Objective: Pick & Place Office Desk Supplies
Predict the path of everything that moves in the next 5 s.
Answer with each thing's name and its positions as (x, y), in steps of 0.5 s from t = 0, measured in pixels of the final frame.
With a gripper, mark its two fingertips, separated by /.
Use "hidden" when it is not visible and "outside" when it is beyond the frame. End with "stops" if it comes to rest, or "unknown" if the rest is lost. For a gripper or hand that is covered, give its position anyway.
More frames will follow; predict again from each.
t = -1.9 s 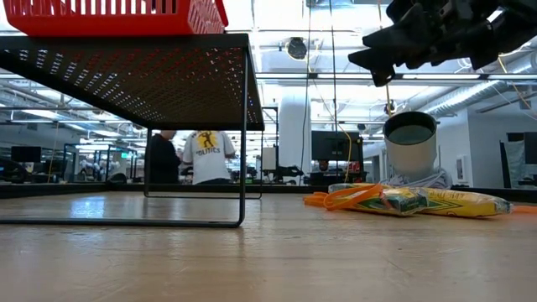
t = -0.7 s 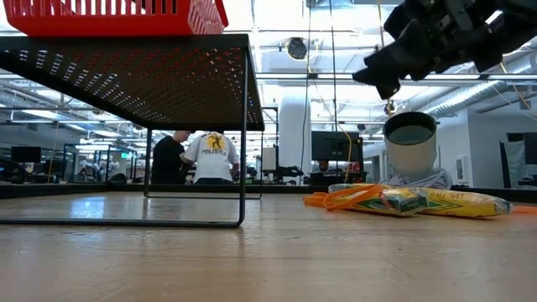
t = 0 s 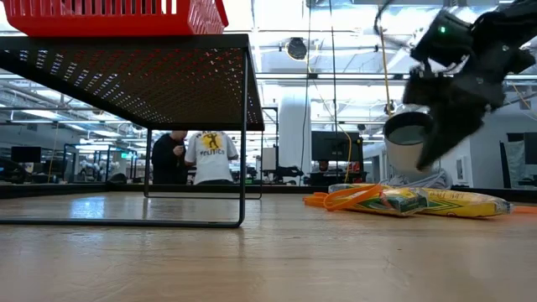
purple spiral hair tie: hidden hidden hidden hidden hidden hidden (363, 74) (347, 59) (330, 44) (312, 31) (292, 23)
robot's left gripper: (193, 53)/(195, 42) (193, 53)/(196, 41) (191, 55)/(196, 44) (191, 55)/(196, 44) (191, 56)/(196, 44) (192, 58)/(198, 44) (209, 54)/(215, 37) (241, 27)/(246, 7) (281, 29)/(289, 11) (300, 32)/(307, 13) (299, 36)/(307, 17)
robot's right gripper: (427, 162)/(423, 167) (450, 195)/(449, 196) (463, 216)/(463, 214) (459, 214)/(459, 214) (402, 165)/(402, 166) (371, 107)/(371, 107) (365, 59)/(365, 60) (363, 40)/(362, 41) (341, 33)/(341, 34) (315, 21)/(314, 22) (299, 12)/(298, 13)

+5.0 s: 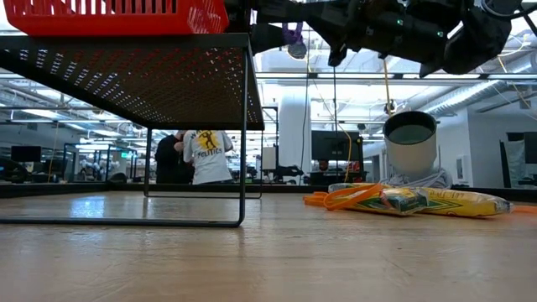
purple spiral hair tie: (292, 23) (292, 24) (290, 29) (278, 23) (266, 17) (243, 10) hidden hidden hidden hidden hidden
robot's left gripper: (299, 36)/(307, 17) (300, 34)/(306, 20) (303, 28)/(303, 27) (302, 29)/(303, 27) (292, 23)/(293, 19) (245, 23)/(246, 20) (227, 54)/(228, 51) (222, 70)/(224, 67) (221, 72)/(223, 68) (217, 70)/(224, 57) (211, 53)/(218, 37)
robot's right gripper: (299, 12)/(298, 13) (299, 12)/(298, 13) (299, 12)/(298, 13) (302, 12)/(299, 20) (324, 33)/(319, 46) (332, 42)/(328, 53) (333, 46)/(329, 57) (333, 46)/(329, 57) (333, 47)/(329, 57) (333, 47)/(329, 57) (363, 106)/(359, 116)

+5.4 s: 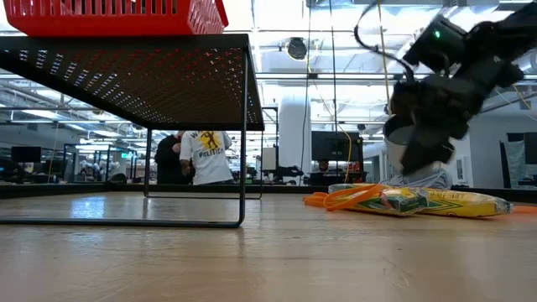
green spiral hair tie: hidden hidden hidden hidden (385, 176) (370, 143) (355, 92) (354, 53) (331, 31) (302, 26) (282, 16)
robot's left gripper: (215, 64)/(222, 49) (215, 63)/(222, 48) (217, 58)/(224, 43) (217, 58)/(224, 43) (217, 59)/(224, 44) (217, 59)/(224, 44) (217, 59)/(224, 44) (221, 53)/(228, 36) (259, 36)/(265, 16) (281, 32)/(286, 12) (282, 34)/(287, 14)
robot's right gripper: (403, 163)/(404, 172) (415, 196)/(420, 200) (415, 204)/(418, 202) (416, 206)/(418, 204) (393, 184)/(394, 184) (362, 134)/(363, 135) (352, 76)/(352, 78) (355, 44)/(355, 46) (332, 26)/(331, 28) (304, 16)/(303, 18) (286, 3)/(285, 6)

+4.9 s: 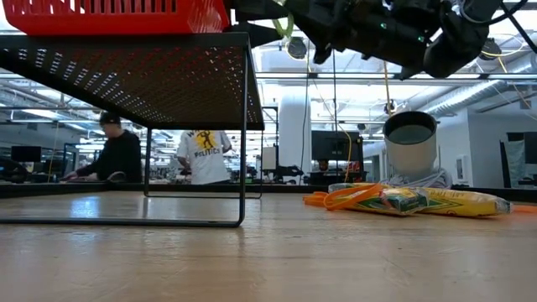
green spiral hair tie: (282, 17) (281, 13) (281, 17) (280, 20) (262, 13) (225, 29) hidden hidden hidden hidden hidden
robot's left gripper: (282, 33)/(287, 13) (282, 33)/(287, 13) (283, 27)/(286, 18) (285, 22)/(285, 19) (265, 17)/(265, 14) (230, 43)/(231, 41) (220, 61)/(222, 58) (216, 63)/(224, 57) (208, 26)/(211, 15) (204, 41)/(207, 29) (202, 47)/(206, 35)
robot's right gripper: (287, 7)/(286, 9) (285, 2)/(284, 5) (284, 7)/(283, 10) (286, 9)/(284, 15) (323, 41)/(319, 49) (355, 51)/(352, 58) (363, 45)/(360, 51) (363, 45)/(360, 51) (364, 52)/(360, 58) (364, 82)/(354, 95) (382, 145)/(380, 164)

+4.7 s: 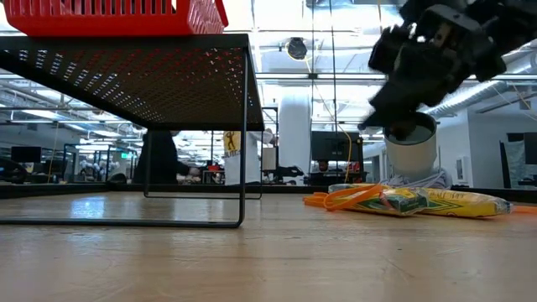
orange rubber band: (353, 197) (351, 196) (341, 194) (336, 196) (332, 197) (332, 197) (334, 199) (330, 196) (327, 175) (328, 128) (328, 90)
yellow wrapped crayon box: (383, 200) (381, 200) (371, 200) (370, 200) (369, 200) (369, 200) (371, 202) (365, 202) (364, 198) (353, 179) (316, 157)
robot's left gripper: (202, 47)/(206, 35) (202, 48)/(206, 36) (205, 56)/(209, 44) (210, 61)/(215, 51) (210, 61)/(215, 51) (210, 61)/(215, 51) (211, 58)/(216, 47) (211, 59)/(216, 48) (211, 59)/(216, 48) (211, 57)/(216, 46) (212, 55)/(217, 43)
robot's right gripper: (372, 106)/(366, 125) (371, 164)/(372, 182) (360, 180)/(363, 195) (360, 181)/(364, 195) (345, 167)/(348, 182) (349, 172)/(349, 184) (346, 195)/(348, 203) (342, 192)/(342, 192) (331, 159)/(331, 159) (326, 94)/(326, 94) (329, 56)/(329, 56)

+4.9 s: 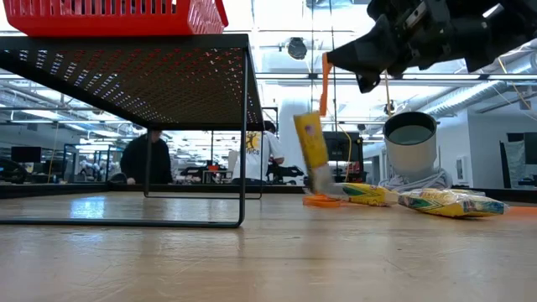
orange rubber band: (325, 86) (340, 108) (346, 120) (334, 103) (325, 75) (323, 39) (315, 31) (314, 29) (298, 26) (253, 16) hidden
yellow wrapped crayon box: (315, 153) (324, 174) (321, 191) (308, 199) stops
robot's left gripper: (212, 55)/(217, 43) (212, 55)/(217, 44) (212, 55)/(217, 44) (216, 49)/(220, 35) (249, 31)/(253, 17) (294, 27)/(300, 14) (318, 40)/(326, 28) (321, 38)/(323, 36) (314, 25)/(314, 25) (241, 33)/(241, 32) (208, 55)/(209, 54)
robot's right gripper: (328, 58)/(328, 58) (335, 62)/(335, 62) (361, 122)/(361, 122) (342, 86)/(342, 86) (338, 64)/(338, 64) (334, 33)/(334, 33) (329, 23)/(329, 23) (329, 21)/(329, 21) (339, 22)/(336, 28) (371, 26)/(365, 36) (371, 30)/(366, 39)

